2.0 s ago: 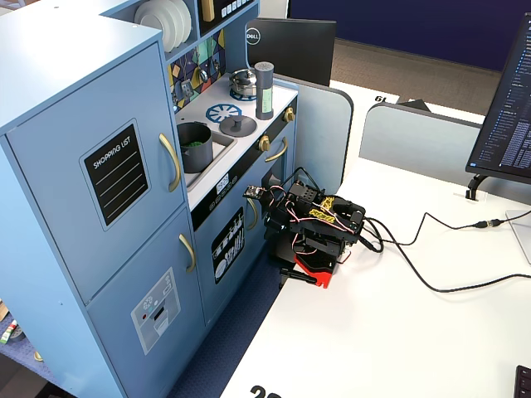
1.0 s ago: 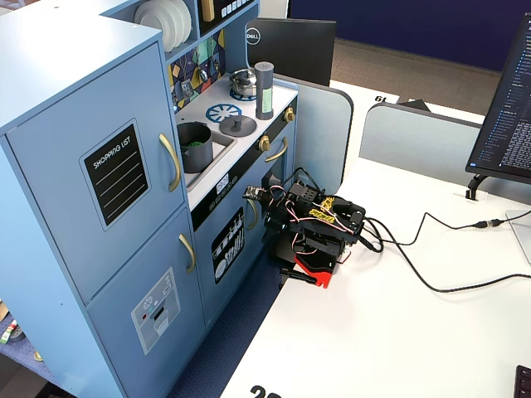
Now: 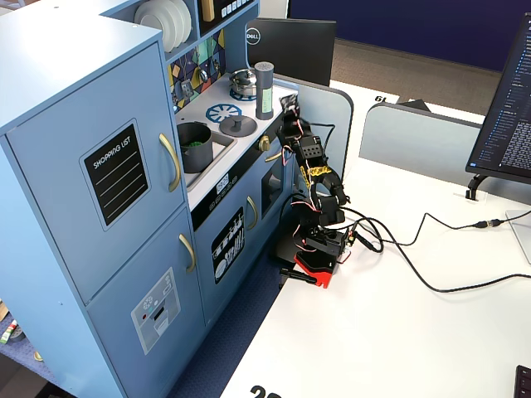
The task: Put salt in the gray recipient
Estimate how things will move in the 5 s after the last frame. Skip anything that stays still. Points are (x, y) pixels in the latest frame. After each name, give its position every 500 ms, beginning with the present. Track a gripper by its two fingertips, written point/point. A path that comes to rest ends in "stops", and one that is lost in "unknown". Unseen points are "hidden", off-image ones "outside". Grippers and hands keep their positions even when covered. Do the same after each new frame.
gray cylindrical salt shaker: (264, 90) (264, 90) (264, 90) (263, 90) (259, 87) (226, 85) (191, 115) (186, 113) stops
black robot gripper: (276, 133)/(282, 132) (254, 104)/(278, 106) (249, 96)/(273, 96) (244, 90)/(270, 89) (246, 85)/(266, 85) (217, 74)/(230, 90) (173, 99)/(177, 124) (172, 95)/(173, 121) (173, 99)/(173, 123) (173, 97)/(172, 122) (172, 93)/(171, 119)

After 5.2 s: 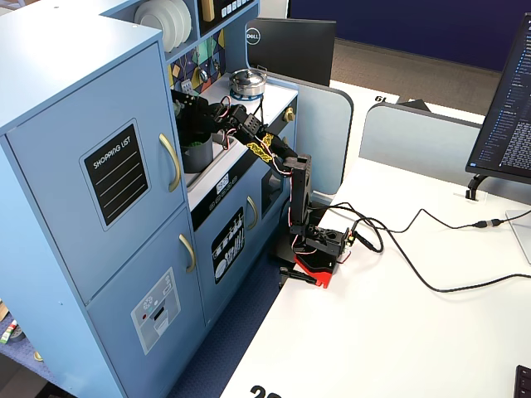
gray cylindrical salt shaker: (183, 112) (215, 99) (247, 86) (257, 84) (263, 85) (265, 86) stops
black robot gripper: (172, 91)/(171, 118) (202, 87)/(211, 100) (233, 82)/(251, 83) (244, 82)/(264, 81) (250, 83)/(270, 82) (252, 85)/(272, 84) (251, 86)/(272, 86) (251, 95)/(275, 94) (259, 109)/(280, 109) (261, 155)/(276, 154) (264, 201)/(272, 200)

